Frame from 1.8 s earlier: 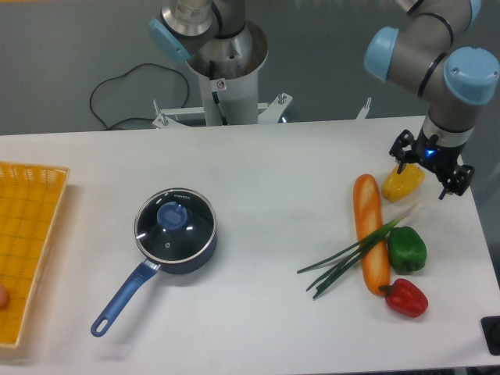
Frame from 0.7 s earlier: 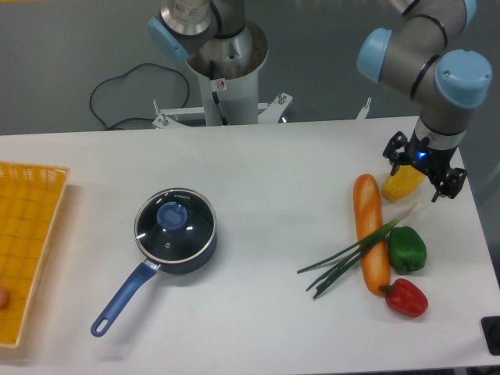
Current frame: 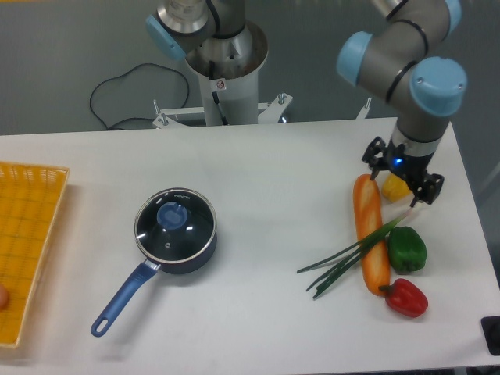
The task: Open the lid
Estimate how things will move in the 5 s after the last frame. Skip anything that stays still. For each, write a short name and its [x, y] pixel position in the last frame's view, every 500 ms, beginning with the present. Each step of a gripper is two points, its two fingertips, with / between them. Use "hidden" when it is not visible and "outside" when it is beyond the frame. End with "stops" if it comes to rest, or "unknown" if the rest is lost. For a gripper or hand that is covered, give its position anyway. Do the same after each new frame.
gripper: [415, 202]/[378, 177] [392, 201]/[355, 177] [364, 200]/[328, 175] [344, 200]/[308, 177] [328, 193]/[294, 170] [285, 184]/[251, 163] [247, 192]/[213, 171] [223, 194]/[189, 173] [217, 200]/[183, 181] [209, 203]/[176, 184] [199, 206]/[166, 188]

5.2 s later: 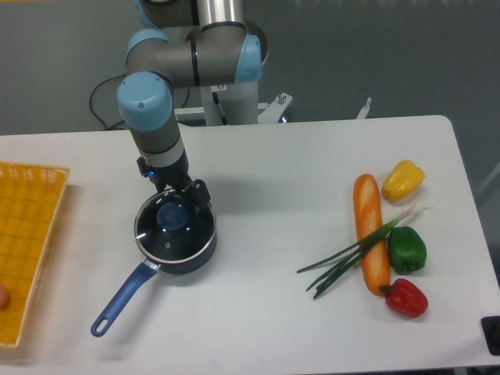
glass lid with blue knob: [175, 224] [175, 224] [175, 224] [175, 224] [175, 224] [175, 224] [175, 224] [173, 223] [174, 223] [182, 221] [203, 217]
gripper: [197, 208]/[164, 190] [194, 214]/[160, 196] [191, 221]/[157, 203] [191, 224]/[156, 207] [189, 226]/[155, 209] [188, 225]/[157, 209] [187, 225]/[157, 210] [183, 223]/[163, 213] [184, 222]/[166, 213] [189, 219]/[170, 209] [210, 215]/[190, 205]

